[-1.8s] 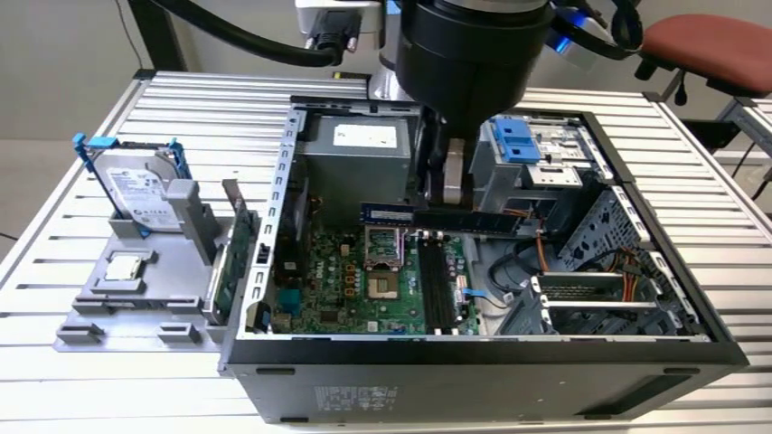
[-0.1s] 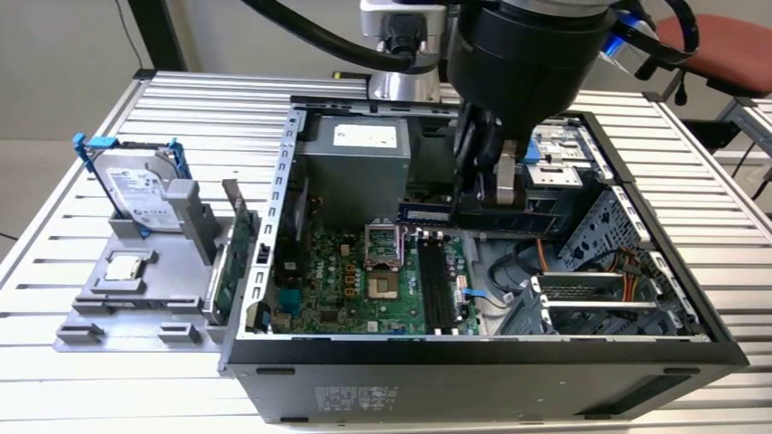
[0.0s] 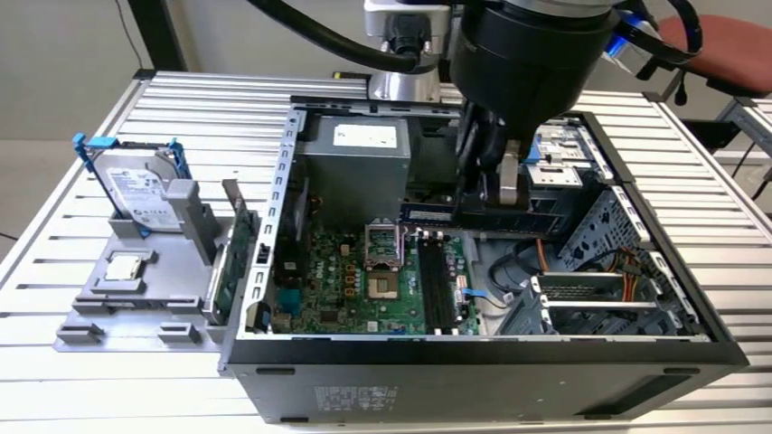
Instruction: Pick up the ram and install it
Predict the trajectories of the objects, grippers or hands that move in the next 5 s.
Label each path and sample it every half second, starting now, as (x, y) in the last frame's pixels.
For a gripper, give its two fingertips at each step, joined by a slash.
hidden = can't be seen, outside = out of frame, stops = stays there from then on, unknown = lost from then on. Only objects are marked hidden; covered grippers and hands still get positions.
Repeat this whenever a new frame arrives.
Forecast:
blue RAM stick: (481, 221) (489, 221) (496, 221) (500, 219) (498, 212) (497, 205) (493, 194) (489, 180) (486, 172) (483, 164) (480, 156)
gripper: (465, 219)/(465, 219) (473, 219)/(473, 219) (480, 219)/(480, 219) (483, 219)/(483, 219) (483, 218)/(483, 218) (479, 205)/(479, 205) (475, 189)/(475, 189) (471, 175)/(471, 175) (467, 164)/(467, 164) (465, 155)/(465, 155) (464, 150)/(464, 150)

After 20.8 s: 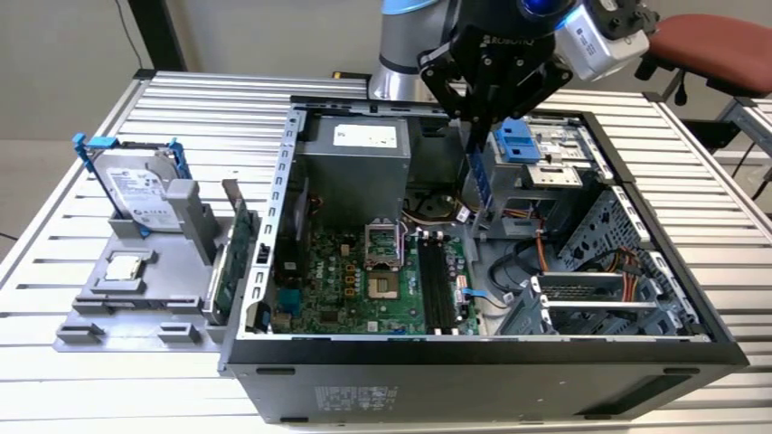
blue RAM stick: (476, 164) (481, 167) (484, 169) (487, 172) (487, 175) (487, 179) (487, 182) (487, 185) (486, 187) (485, 190) (483, 193)
gripper: (472, 149)/(472, 149) (477, 152)/(477, 152) (481, 154)/(481, 154) (483, 157)/(483, 157) (483, 161)/(483, 161) (483, 164)/(483, 164) (483, 168)/(483, 168) (482, 171)/(482, 171) (482, 174)/(482, 174) stops

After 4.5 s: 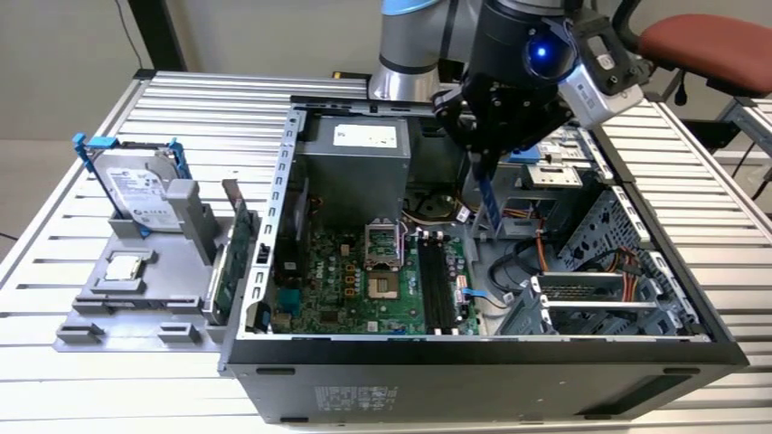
blue RAM stick: (485, 190) (483, 193) (482, 196) (479, 199) (478, 201) (477, 204) (476, 206) stops
gripper: (481, 177)/(481, 177) (480, 180)/(480, 180) (478, 182)/(478, 182) (475, 184)/(475, 184) (474, 187)/(474, 187) (474, 188)/(474, 188) (473, 190)/(473, 190) stops

